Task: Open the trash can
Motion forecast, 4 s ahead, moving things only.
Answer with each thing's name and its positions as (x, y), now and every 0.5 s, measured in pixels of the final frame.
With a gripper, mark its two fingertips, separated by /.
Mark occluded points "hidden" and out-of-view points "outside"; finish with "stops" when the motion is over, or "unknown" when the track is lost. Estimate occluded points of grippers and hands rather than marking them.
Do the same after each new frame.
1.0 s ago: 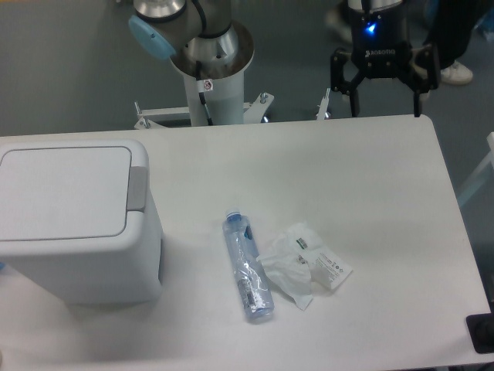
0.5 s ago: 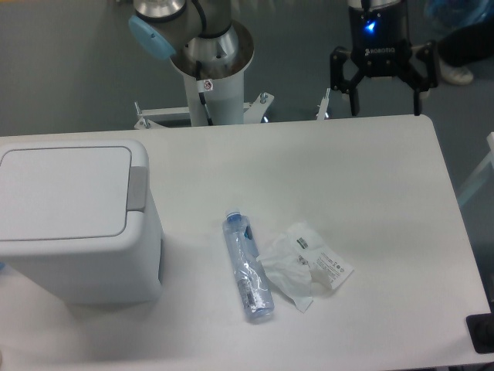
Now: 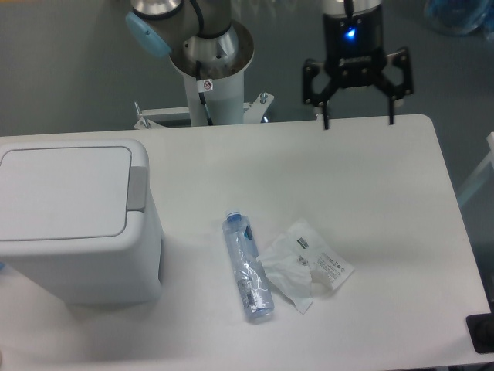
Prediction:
white trash can lid: (63, 192) (63, 192) (63, 192) (63, 192) (63, 192) (63, 192) (48, 178) (18, 169) (5, 179)
gripper: (393, 119)/(332, 126) (322, 150)/(265, 158) (251, 181)/(195, 188) (207, 190)/(150, 194) (200, 191)/(143, 194) (200, 193)/(144, 196) (201, 195)/(145, 198) (201, 196)/(145, 199) (208, 190)/(145, 190)

